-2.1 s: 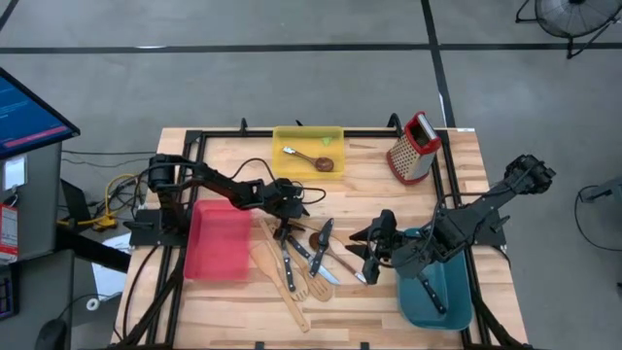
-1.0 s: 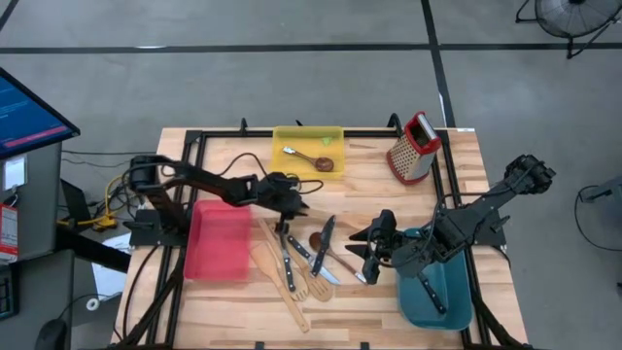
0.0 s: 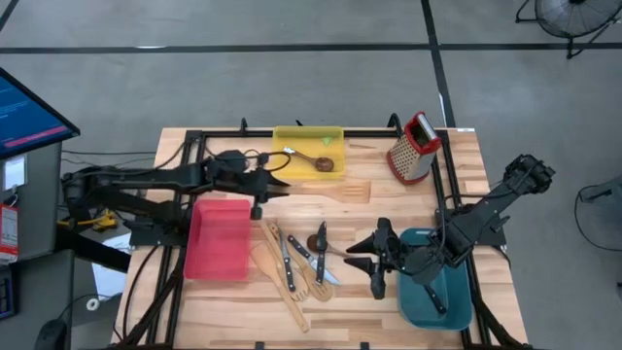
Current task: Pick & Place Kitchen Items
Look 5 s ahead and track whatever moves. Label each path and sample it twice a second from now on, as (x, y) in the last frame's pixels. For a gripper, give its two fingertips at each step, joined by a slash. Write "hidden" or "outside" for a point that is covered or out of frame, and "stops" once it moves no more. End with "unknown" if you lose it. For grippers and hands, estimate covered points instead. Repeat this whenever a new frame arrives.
slotted wooden spatula: (322, 191) (307, 186) (285, 179) (262, 172) (258, 172) (285, 172) (296, 167) (300, 166) stops
robot's left gripper: (289, 189)/(289, 193) (275, 185)/(274, 190) (258, 190)/(255, 196) (243, 182)/(240, 187) (250, 183)/(247, 188) (275, 182)/(272, 188) (279, 176)/(278, 182) stops
robot's right gripper: (344, 260)/(346, 250) (344, 260)/(346, 250) (340, 248)/(343, 238) (324, 210)/(329, 197) (309, 184)/(317, 164) (288, 181)/(297, 159) (287, 179)/(296, 157) (285, 185)/(293, 163) (285, 181)/(292, 159) (283, 184)/(289, 161) (282, 186)/(288, 160)

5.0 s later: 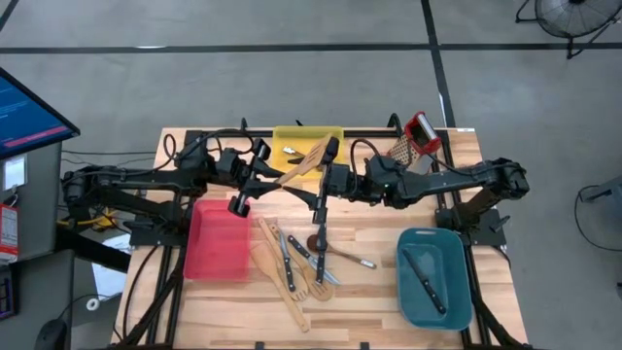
slotted wooden spatula: (304, 165) (304, 167) (304, 168) (310, 165) (308, 180) (308, 175) (312, 160) (320, 182) (280, 192) (288, 203) (279, 226)
robot's left gripper: (284, 178)/(282, 183) (283, 183)/(280, 188) (283, 185)/(280, 189) (283, 186)/(280, 189) (288, 185)/(285, 188) (288, 186)/(286, 188) (299, 177)/(295, 193) (254, 154)/(252, 168) (216, 145)/(212, 160) (238, 156)/(234, 169) (251, 168)/(246, 179)
robot's right gripper: (282, 186)/(288, 160) (282, 191)/(285, 164) (284, 197)/(283, 170) (285, 200)/(284, 177) (284, 193)/(284, 189) (287, 184)/(287, 182) (294, 172)/(295, 170) (295, 185)/(296, 184) (281, 182)/(281, 181) (300, 185)/(300, 184) (286, 206)/(286, 205)

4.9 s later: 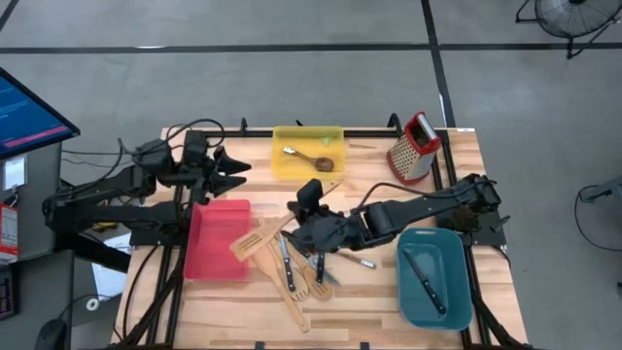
slotted wooden spatula: (280, 224) (272, 241) (267, 230) (261, 220) (260, 215) (259, 210) (259, 208) (260, 212) (260, 212) (260, 214) (259, 218)
robot's left gripper: (251, 168)/(247, 179) (248, 170)/(240, 181) (256, 175)/(247, 189) (273, 166)/(270, 169) (278, 167)/(273, 162) (277, 169)/(272, 162) (286, 182)/(283, 174) (291, 190)/(287, 179) (291, 192)/(288, 181) (297, 191)/(293, 179) (296, 196)/(292, 184)
robot's right gripper: (288, 203)/(288, 202) (271, 217)/(271, 216) (264, 212)/(264, 210) (262, 203)/(262, 201) (261, 199)/(260, 197) (261, 191)/(261, 189) (261, 191)/(261, 189) (263, 195)/(262, 193) (262, 197)/(261, 195) stops

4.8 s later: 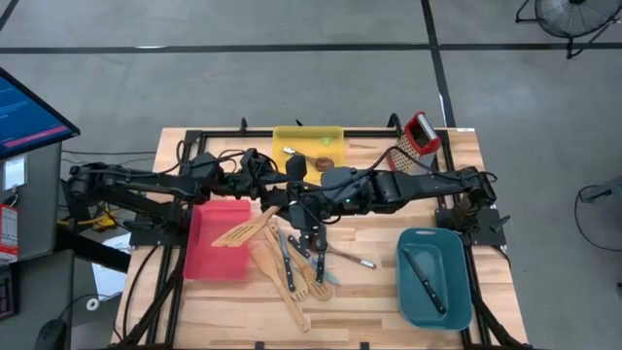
slotted wooden spatula: (259, 219) (259, 217) (259, 216) (259, 215) (259, 220) (258, 225) (263, 224) (266, 220) (267, 216) (268, 214) (270, 210)
robot's left gripper: (296, 193)/(292, 181) (297, 196)/(294, 185) (297, 192)/(296, 189) (297, 190)/(296, 188) (296, 184)/(295, 183) (293, 181)/(293, 180) (293, 168)/(292, 167) (291, 163)/(291, 162) (290, 160)/(290, 160) stops
robot's right gripper: (262, 204)/(262, 202) (261, 204)/(260, 202) (261, 204)/(261, 202) (261, 202)/(260, 199) (261, 197)/(260, 192) (259, 201)/(257, 182) (259, 208)/(257, 186) (260, 208)/(258, 186) (262, 207)/(260, 186) (266, 212)/(265, 191) (271, 211)/(271, 190)

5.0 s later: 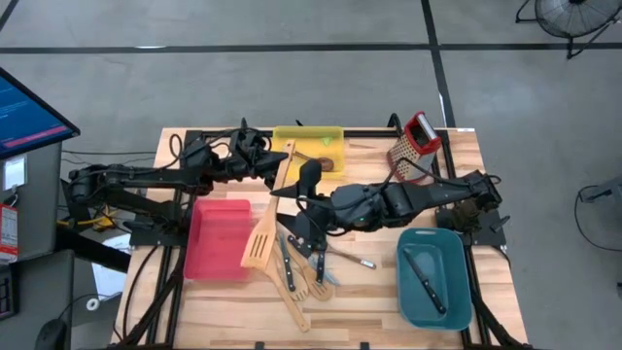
slotted wooden spatula: (270, 210) (274, 198) (278, 199) (264, 198) (245, 197) (239, 203) (227, 210) (226, 217) (228, 222) (226, 225) (224, 229)
robot's left gripper: (289, 156)/(289, 155) (286, 145)/(286, 145) (289, 153)/(288, 153) (267, 155)/(267, 155) (244, 157)/(244, 157) (242, 166)/(242, 166) (233, 173)/(233, 173) (235, 182)/(235, 182) (237, 186)/(237, 186) (238, 189)/(238, 189) (239, 195)/(239, 195)
robot's right gripper: (271, 211)/(271, 190) (298, 217)/(299, 196) (321, 225)/(324, 204) (333, 227)/(337, 207) (332, 218)/(334, 198) (338, 214)/(336, 199) (329, 226)/(326, 213) stops

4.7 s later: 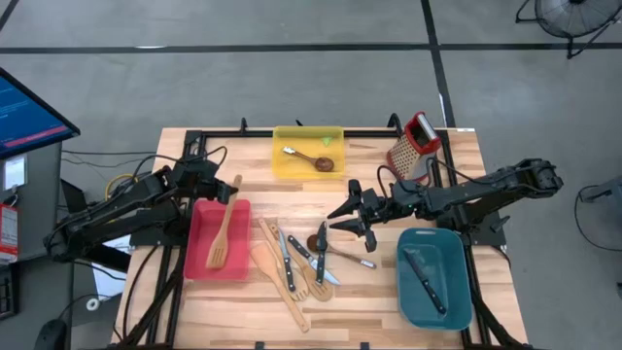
robot's left gripper: (238, 190)/(238, 190) (240, 199)/(240, 199) (240, 204)/(240, 204) (239, 202)/(241, 203) (237, 200)/(243, 205) (251, 197)/(249, 205) (265, 227)/(259, 241) (279, 252)/(270, 266) (283, 253)/(275, 267) (279, 228)/(275, 244) (262, 212)/(258, 229)
robot's right gripper: (328, 226)/(326, 217) (328, 226)/(326, 217) (328, 226)/(326, 217) (328, 226)/(327, 217) (328, 226)/(327, 217) (328, 227)/(327, 218) (329, 227)/(327, 218) (329, 228)/(327, 219) (329, 228)/(328, 220) (339, 230)/(341, 226) (347, 254)/(350, 243)

